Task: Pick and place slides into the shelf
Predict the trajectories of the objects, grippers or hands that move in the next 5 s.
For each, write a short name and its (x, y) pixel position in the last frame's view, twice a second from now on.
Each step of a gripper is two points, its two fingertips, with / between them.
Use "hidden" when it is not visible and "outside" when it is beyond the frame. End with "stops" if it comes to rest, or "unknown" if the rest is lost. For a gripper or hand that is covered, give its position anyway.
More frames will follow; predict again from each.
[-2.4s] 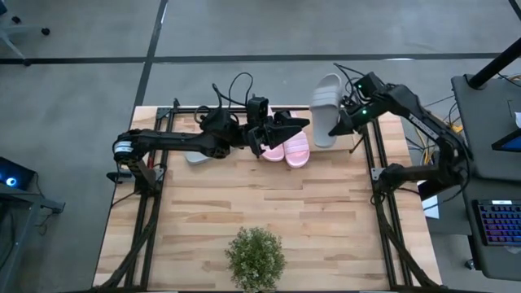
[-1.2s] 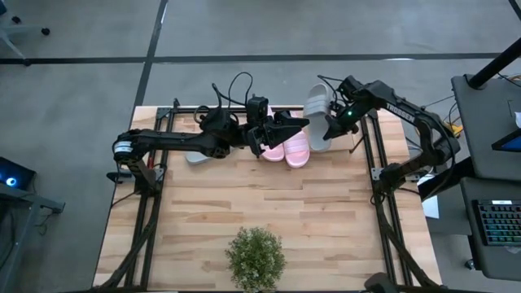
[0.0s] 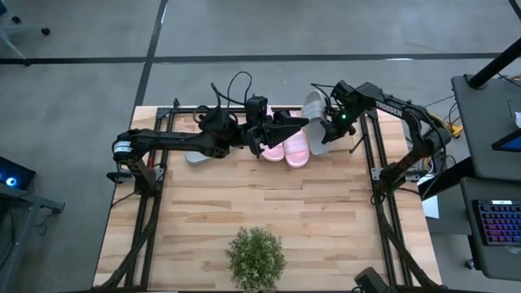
robot's right gripper: (323, 143)/(324, 143) (321, 143)/(322, 143) (319, 145)/(320, 145) (318, 145)/(319, 145) (316, 145)/(320, 145) (317, 144)/(321, 144) (318, 148)/(325, 146) (321, 143)/(329, 139) (323, 131)/(326, 129) (328, 129)/(329, 129) (329, 131)/(329, 131)

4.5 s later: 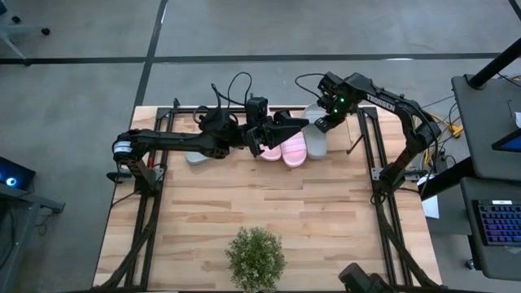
robot's left gripper: (308, 121)/(301, 127) (308, 121)/(301, 127) (308, 121)/(301, 127) (309, 123)/(301, 128) (309, 122)/(301, 127) (312, 127)/(308, 134) (299, 127)/(300, 136) (268, 128)/(273, 135) (235, 137)/(240, 141) (220, 136)/(227, 136) (211, 146)/(218, 144)
robot's right gripper: (328, 129)/(329, 129) (329, 131)/(329, 131) (338, 127)/(338, 127) (332, 126)/(332, 126) (323, 126)/(323, 126) (327, 128)/(327, 128) (325, 111)/(325, 111) (308, 87)/(308, 87) (305, 91)/(305, 91) (294, 111)/(294, 111) (294, 119)/(294, 119)

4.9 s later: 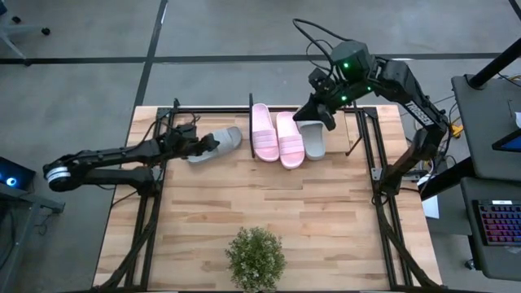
gray slide sandal: (214, 146) (214, 146) (215, 146) (216, 145) (216, 134) (214, 103) (233, 98) (254, 97) (276, 97) (285, 101) (292, 108)
robot's left gripper: (212, 145)/(219, 142) (211, 147)/(218, 145) (222, 144)/(229, 141) (228, 139)/(228, 139) (225, 130)/(225, 130) (216, 97)/(216, 97) (246, 72)/(246, 72) (289, 87)/(289, 87) (288, 89)/(288, 89) (289, 93)/(289, 93) (296, 97)/(296, 97)
robot's right gripper: (294, 119)/(294, 119) (294, 121)/(294, 121) (293, 133)/(293, 133) (292, 146)/(292, 146) (298, 139)/(298, 139) (288, 130)/(288, 130) (287, 138)/(287, 138) (293, 146)/(292, 143) (288, 145)/(289, 140) stops

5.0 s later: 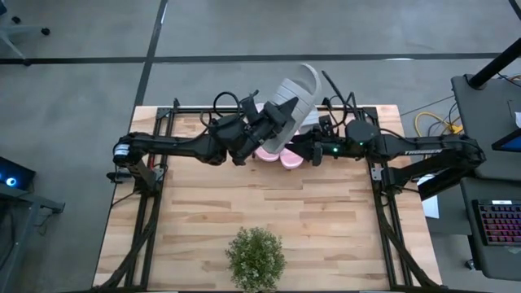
gray slide sandal: (291, 107) (296, 112) (300, 117) (304, 118) (307, 116) (310, 115) (311, 114) (310, 113) (319, 113) (328, 121) (332, 129)
robot's left gripper: (295, 96)/(295, 96) (299, 102)/(299, 102) (306, 110)/(306, 110) (310, 114)/(310, 114) (315, 123)/(315, 123) (318, 128)/(318, 128) (316, 124)/(316, 124) (316, 123)/(316, 123) (318, 125)/(318, 125) (321, 135)/(320, 136) (322, 150)/(320, 154)
robot's right gripper: (285, 144)/(287, 138) (283, 151)/(284, 144) (285, 156)/(284, 147) (290, 156)/(288, 147) (293, 150)/(292, 144) (292, 141)/(293, 135) (293, 138)/(293, 137) (293, 137)/(293, 137) (309, 135)/(309, 135) (322, 146)/(322, 145) (327, 151)/(327, 150)

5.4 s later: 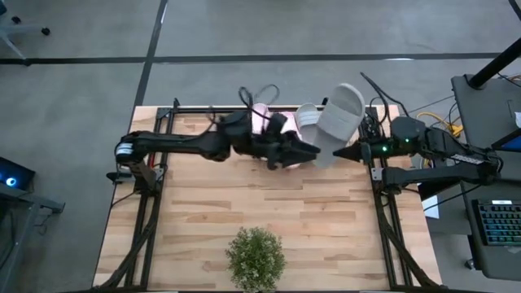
gray slide sandal: (339, 125) (342, 130) (343, 134) (338, 135) (331, 136) (325, 136) (325, 128) (320, 108) (315, 95) (316, 98) (318, 101)
robot's left gripper: (319, 153)/(316, 158) (319, 159)/(316, 167) (312, 146)/(313, 156) (313, 134)/(315, 142) (317, 137)/(318, 144) (320, 139)/(320, 143) (321, 131)/(321, 132) (318, 112)/(319, 113) (313, 96)/(314, 97) (313, 96)/(314, 96) (315, 101)/(316, 102)
robot's right gripper: (332, 150)/(333, 150) (339, 155)/(339, 155) (343, 164)/(343, 164) (338, 165)/(337, 165) (331, 167)/(331, 167) (327, 168)/(326, 168) (330, 163)/(327, 163) (329, 135)/(327, 134) (331, 124)/(331, 122) (318, 131)/(317, 128) (317, 136)/(318, 135)

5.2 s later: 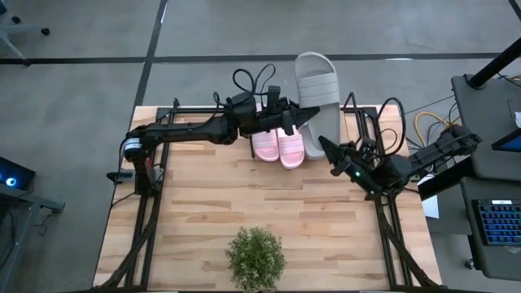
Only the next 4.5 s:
gray slide sandal: (318, 102) (324, 114) (328, 116) (331, 115) (332, 126) (335, 132) (342, 130) (340, 130) (338, 131) (337, 133)
robot's left gripper: (316, 103)/(318, 106) (319, 117)/(318, 125) (315, 126)/(313, 140) (302, 119)/(301, 132) (295, 108)/(292, 123) (290, 105)/(286, 121) (288, 108)/(282, 124) stops
robot's right gripper: (320, 137)/(320, 136) (325, 144)/(325, 144) (324, 149)/(324, 149) (327, 144)/(328, 144) (325, 156)/(325, 157) (328, 160)/(327, 161) (334, 154)/(333, 155) stops

